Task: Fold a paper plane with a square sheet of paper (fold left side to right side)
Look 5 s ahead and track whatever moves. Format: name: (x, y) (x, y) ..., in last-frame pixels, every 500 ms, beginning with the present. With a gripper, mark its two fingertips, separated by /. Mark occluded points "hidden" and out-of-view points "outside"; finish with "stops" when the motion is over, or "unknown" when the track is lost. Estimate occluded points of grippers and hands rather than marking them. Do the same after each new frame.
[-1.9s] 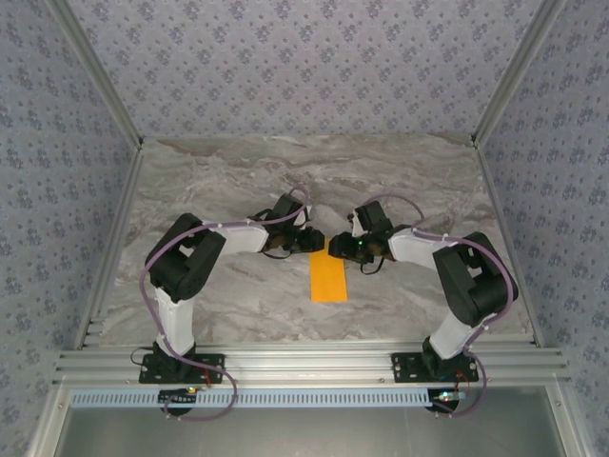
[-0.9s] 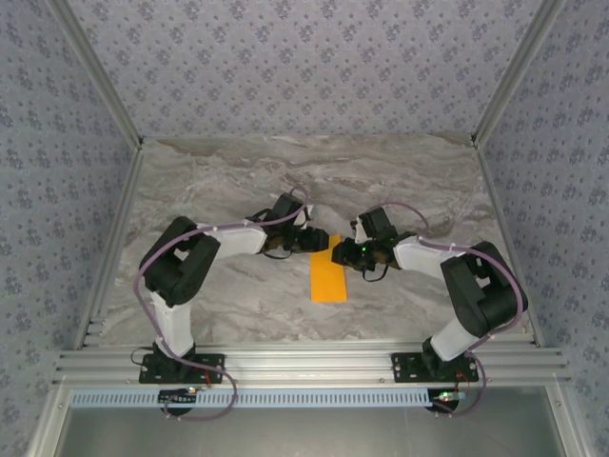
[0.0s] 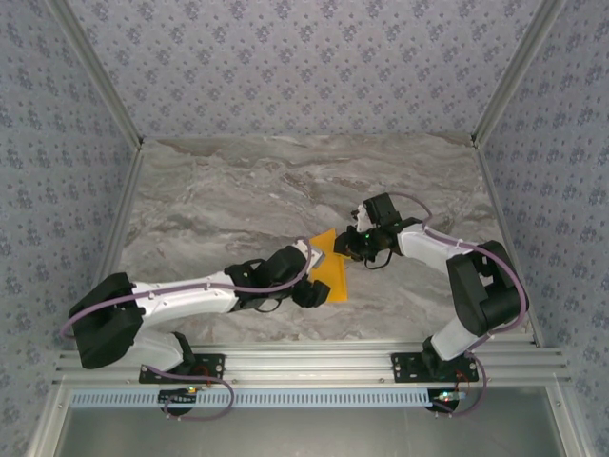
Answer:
robot's left gripper: (307, 277)/(325, 289) (316, 281)/(336, 297) (328, 280)/(351, 300) (325, 283)/(340, 297) (334, 289)/(336, 292) (326, 287)/(326, 287) (323, 277)/(323, 277) (315, 275)/(316, 275) stops
robot's right gripper: (333, 252)/(336, 253) (332, 251)/(335, 253) (331, 249)/(334, 251) (331, 249)/(334, 251) (331, 250)/(335, 251) (330, 240)/(341, 244) (346, 253)/(354, 254) (343, 287)/(344, 287) (341, 292)/(343, 292) stops

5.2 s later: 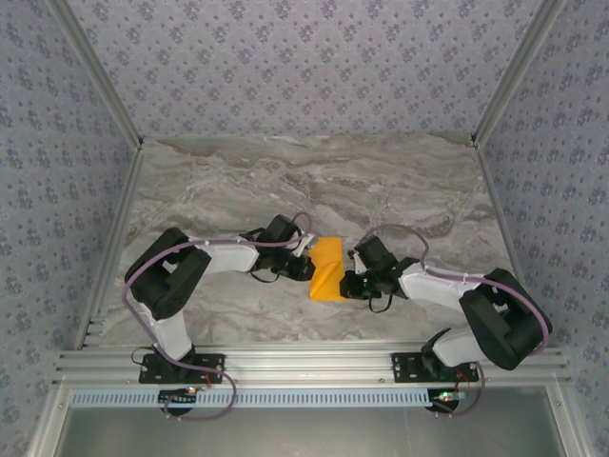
robot's left gripper: (312, 274)/(313, 274) (313, 273)/(314, 274) (312, 273)/(314, 274) (314, 273)/(315, 273) (314, 273)/(315, 273) (314, 272)/(315, 273) (313, 272)/(317, 273) (315, 272)/(321, 274) (320, 292)/(326, 294) stops
robot's right gripper: (341, 292)/(343, 292) (341, 292)/(343, 292) (341, 292)/(343, 292) (337, 279)/(339, 279) (322, 266)/(324, 266) (327, 270)/(328, 270) stops

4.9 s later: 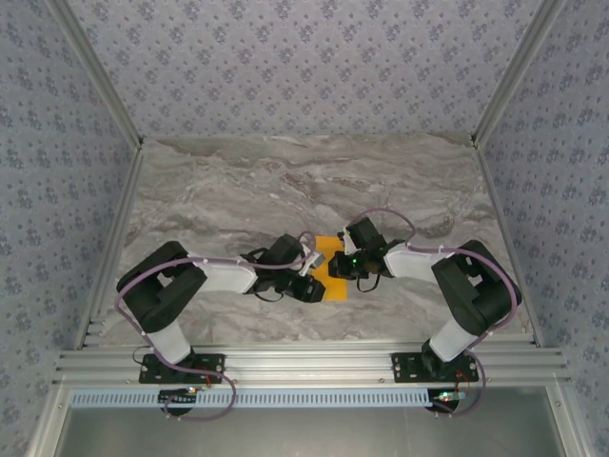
robot's left gripper: (318, 295)/(324, 297) (310, 307)/(316, 309) (317, 291)/(324, 293) (315, 295)/(319, 296) (315, 295)/(319, 296) (314, 295)/(319, 296) (314, 295)/(319, 296) (315, 295)/(319, 296) (315, 295)/(319, 296) (319, 295)/(324, 296) (329, 291)/(333, 293)
robot's right gripper: (330, 272)/(331, 273) (330, 272)/(331, 273) (329, 273)/(331, 273) (329, 270)/(330, 270) (323, 280)/(324, 280) (322, 287)/(322, 287) (325, 284)/(326, 284) (333, 277)/(334, 277) (341, 271)/(342, 271) stops

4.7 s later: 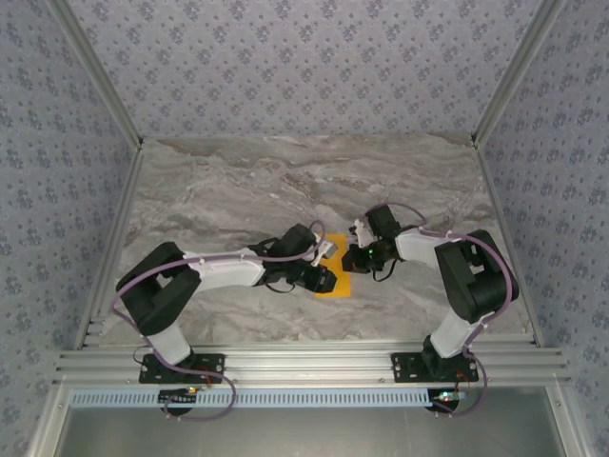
orange paper sheet: (332, 267) (332, 266) (332, 265) (332, 265) (332, 265) (332, 265) (332, 265) (332, 265) (331, 263) (331, 253) (328, 219)
robot's left gripper: (330, 285)/(335, 286) (328, 291)/(332, 293) (311, 302)/(315, 304) (304, 271)/(315, 272) (320, 268)/(329, 268) (321, 264)/(323, 264) (319, 266)/(319, 266) (317, 264)/(317, 264) (314, 262)/(314, 262) (301, 253)/(312, 253) (302, 232)/(315, 231)
robot's right gripper: (343, 269)/(343, 269) (343, 269)/(343, 269) (343, 268)/(343, 269) (342, 253)/(349, 255) (350, 260)/(359, 263) (341, 267)/(351, 271) (339, 268)/(349, 273) (336, 266)/(347, 271) (332, 265)/(341, 268) (335, 260)/(335, 260) (333, 225)/(334, 225)

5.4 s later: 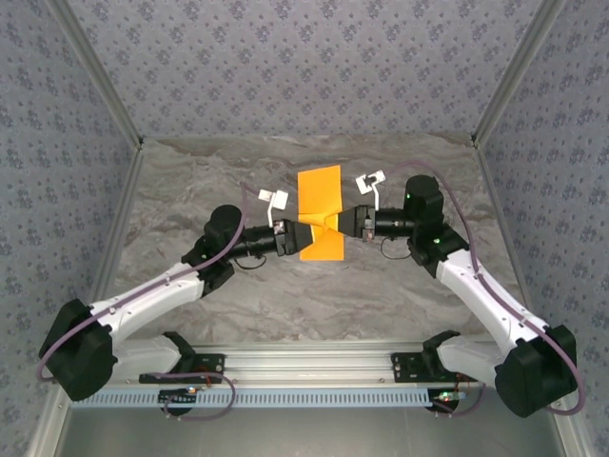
orange paper sheet: (321, 213) (321, 212) (312, 233) (303, 254) (299, 268) (309, 266) (316, 266) stops
robot's left gripper: (319, 230)/(322, 230) (322, 234)/(322, 234) (299, 256)/(299, 256) (286, 273)/(287, 273) (299, 279)/(305, 282) (313, 274)/(331, 279) (285, 256)/(304, 251) (289, 262)/(306, 255) (291, 267)/(307, 260) (295, 272)/(308, 267) (300, 272)/(307, 269)
robot's right gripper: (325, 222)/(326, 222) (329, 220)/(332, 220) (396, 236)/(425, 241) (421, 244)/(454, 251) (417, 247)/(450, 253) (400, 251)/(432, 256) (350, 251)/(373, 253) (315, 235)/(331, 237) (314, 240)/(327, 241) stops

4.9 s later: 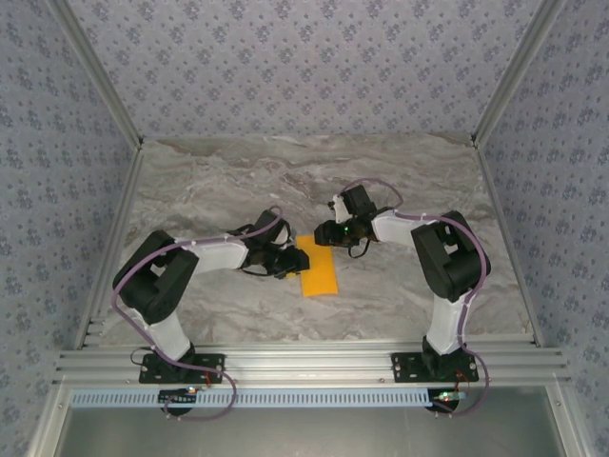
robot's left gripper: (300, 272)/(308, 269) (302, 271)/(304, 270) (302, 270)/(302, 270) (304, 269)/(304, 269) (304, 269)/(304, 269) (304, 269)/(304, 269) (290, 267)/(298, 262) (306, 245)/(309, 244) (314, 254)/(316, 254) stops
robot's right gripper: (315, 241)/(327, 242) (315, 241)/(327, 241) (325, 245)/(346, 239) (315, 304)/(334, 282) (301, 299)/(317, 278) (307, 292)/(309, 290) (306, 294)/(306, 294) (308, 290)/(308, 290) (311, 285)/(311, 285) (320, 278)/(320, 277) (326, 275)/(326, 275)

